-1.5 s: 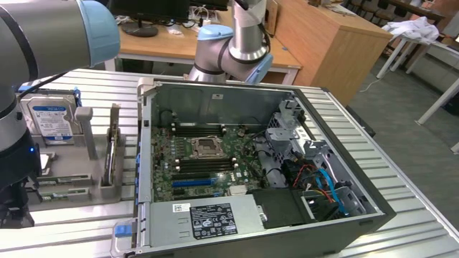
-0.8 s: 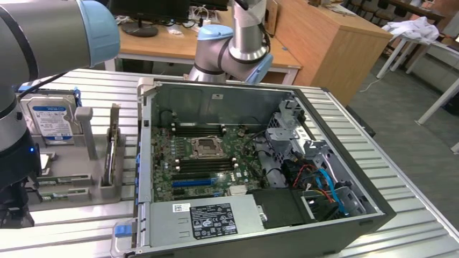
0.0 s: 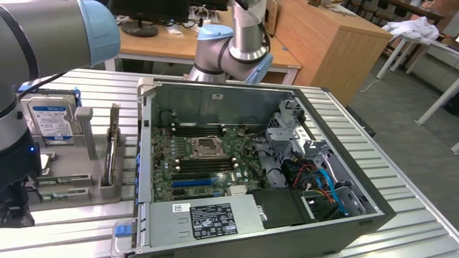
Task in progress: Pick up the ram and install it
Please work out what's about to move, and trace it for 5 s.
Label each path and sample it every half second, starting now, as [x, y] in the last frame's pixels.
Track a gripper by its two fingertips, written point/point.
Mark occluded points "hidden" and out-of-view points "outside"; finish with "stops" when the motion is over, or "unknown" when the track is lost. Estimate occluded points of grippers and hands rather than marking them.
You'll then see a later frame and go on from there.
gripper: [34, 204]/[26, 224] [36, 198]/[29, 218] [38, 193]/[31, 212] [40, 188]/[33, 207] [41, 185]/[35, 203] [42, 183]/[36, 201] [43, 181]/[37, 198] stops

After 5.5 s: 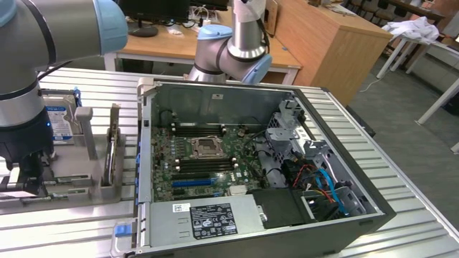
gripper: [46, 179]/[40, 195] [46, 179]/[40, 196] [47, 181]/[42, 198] [48, 183]/[42, 199] [49, 185]/[43, 201] [49, 186]/[44, 202] [51, 185]/[46, 202] [54, 185]/[49, 201] [57, 185]/[52, 201] stops

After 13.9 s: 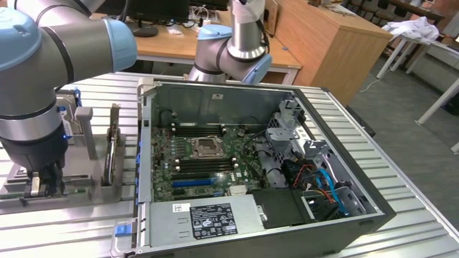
green RAM stick: [42, 193] [42, 192] [41, 190] [40, 189] [40, 187] [39, 184] [37, 180] [36, 176] [34, 170] [32, 164] [31, 158]
gripper: [57, 192]/[57, 193] [56, 191]/[56, 191] [56, 190]/[56, 190] [55, 188]/[55, 188] [54, 185]/[54, 186] [53, 181]/[52, 182] [51, 177]/[51, 178] [49, 172]/[48, 172] [47, 166]/[46, 167] [45, 162]/[44, 162] [43, 156]/[42, 157]

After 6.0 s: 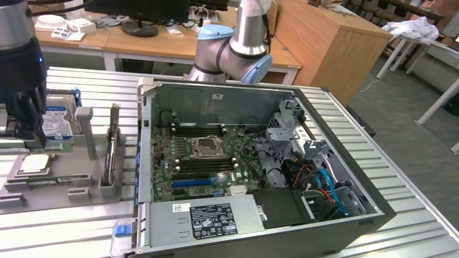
green RAM stick: [28, 147] [26, 142] [24, 138] [22, 133] [20, 129] [18, 125] [17, 121] [15, 118] stops
gripper: [38, 145]/[38, 146] [36, 140]/[36, 141] [34, 135]/[34, 136] [32, 129]/[31, 130] [30, 124]/[29, 125] [28, 121]/[28, 121] [27, 117]/[26, 118] [25, 113]/[25, 114] stops

